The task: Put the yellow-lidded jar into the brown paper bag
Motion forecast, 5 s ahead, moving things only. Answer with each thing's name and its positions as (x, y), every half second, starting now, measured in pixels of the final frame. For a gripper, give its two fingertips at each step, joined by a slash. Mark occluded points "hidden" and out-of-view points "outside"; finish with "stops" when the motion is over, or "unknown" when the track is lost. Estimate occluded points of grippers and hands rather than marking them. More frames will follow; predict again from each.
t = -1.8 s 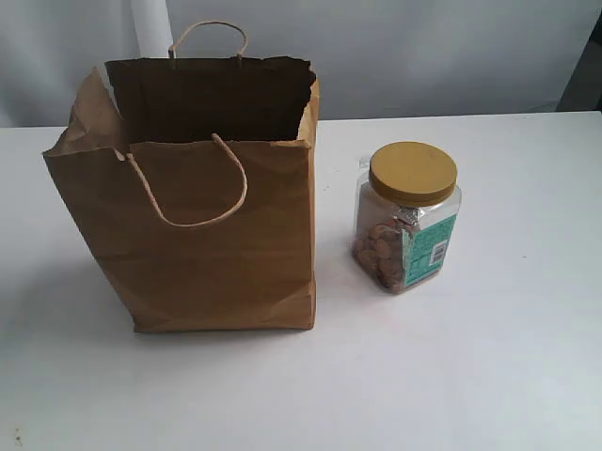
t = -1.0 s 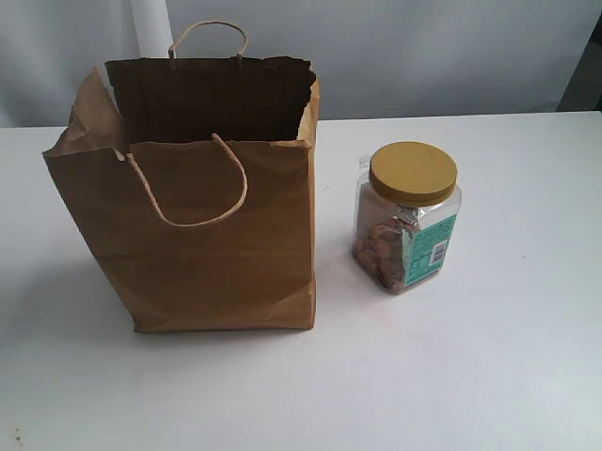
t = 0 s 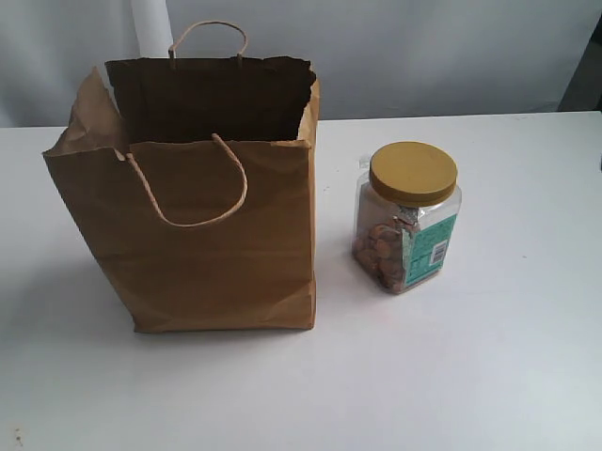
yellow-lidded clear jar: (406, 217) (406, 217) (406, 217) (406, 217) (406, 217) (406, 217) (406, 217) (409, 215) (407, 169) (425, 51) (340, 8)
robot's right gripper: outside (523, 152)/(523, 152) (478, 147)/(478, 147) (420, 115)/(420, 115) (384, 140)/(456, 112) (375, 173)/(449, 144) (370, 193)/(440, 166) (377, 193)/(441, 166) (374, 153)/(442, 126) outside outside

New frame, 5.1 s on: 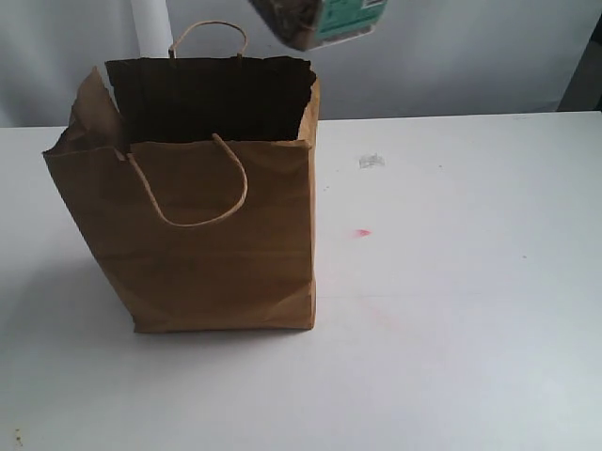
yellow-lidded clear jar: (318, 4) (270, 36) (222, 68) (202, 124) hidden hidden hidden hidden hidden hidden hidden
robot's right gripper: outside outside outside (143, 81)/(234, 57) (164, 157)/(245, 132) (176, 203)/(250, 176) (173, 201)/(246, 174) (179, 229)/(257, 197) (176, 218)/(256, 187) (180, 117)/(226, 104) (194, 17)/(194, 17)

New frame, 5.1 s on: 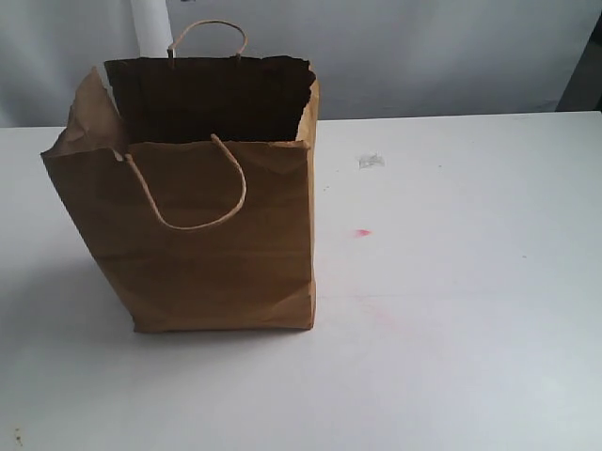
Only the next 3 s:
robot's right gripper: outside (329, 36)/(329, 36) (483, 231)/(483, 231) (483, 332)/(483, 332) (497, 263)/(497, 263) outside outside

